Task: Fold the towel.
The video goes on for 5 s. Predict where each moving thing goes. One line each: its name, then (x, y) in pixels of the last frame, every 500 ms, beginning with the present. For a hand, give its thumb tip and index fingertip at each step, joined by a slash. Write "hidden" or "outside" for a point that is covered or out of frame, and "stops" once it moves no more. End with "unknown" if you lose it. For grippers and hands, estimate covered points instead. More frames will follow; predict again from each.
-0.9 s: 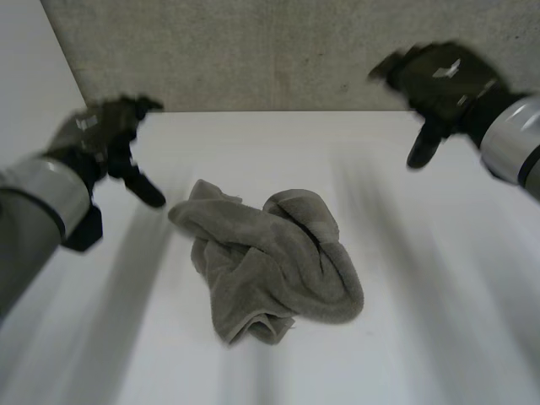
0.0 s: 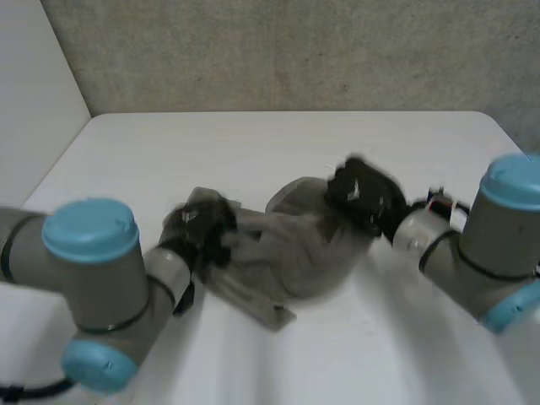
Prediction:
gray towel: (270, 246) (235, 221) (201, 175) (213, 135) (196, 163) (218, 152) (196, 159) (249, 218) (276, 88) (294, 161) (294, 237)
left robot hand: (224, 258)/(233, 221) (197, 186)/(209, 155) (164, 91)/(178, 65) (181, 25)/(192, 4) (164, 44)/(179, 13) (182, 20)/(192, 2) (181, 24)/(192, 4) (152, 157)/(162, 129) (152, 59)/(164, 38) (157, 150)/(174, 125) (171, 211)/(191, 166)
right robot hand: (336, 224)/(327, 198) (378, 192)/(352, 135) (342, 272)/(317, 200) (247, 277)/(246, 202) (329, 180)/(326, 166) (298, 284)/(288, 211) (226, 277)/(224, 245) (384, 230)/(354, 207) (424, 90)/(406, 66) (418, 168)/(395, 144) (396, 244)/(368, 210)

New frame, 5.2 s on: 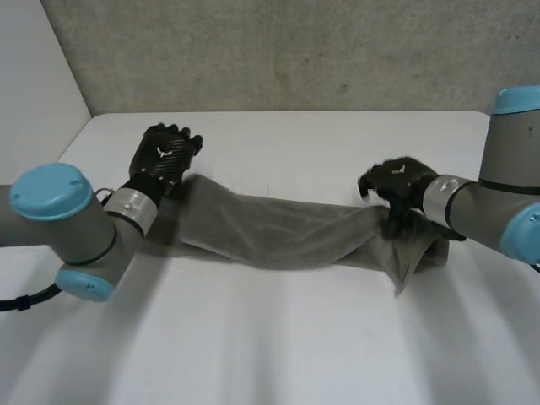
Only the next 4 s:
gray towel: (291, 231) (280, 230) (280, 230) (285, 228) (289, 226) (306, 227) (325, 230) stops
left robot hand: (179, 194)/(199, 139) (154, 198)/(181, 120) (173, 252)/(200, 174) (185, 254)/(213, 180) (198, 256)/(225, 186) (214, 249)/(239, 188) (232, 239)/(252, 186) (237, 239)/(255, 187) (229, 248)/(251, 191)
right robot hand: (391, 235)/(364, 194) (408, 219)/(385, 147) (397, 251)/(383, 236) (425, 231)/(415, 216) (454, 212)/(448, 196) (477, 202)/(474, 186) (493, 199)/(492, 182) stops

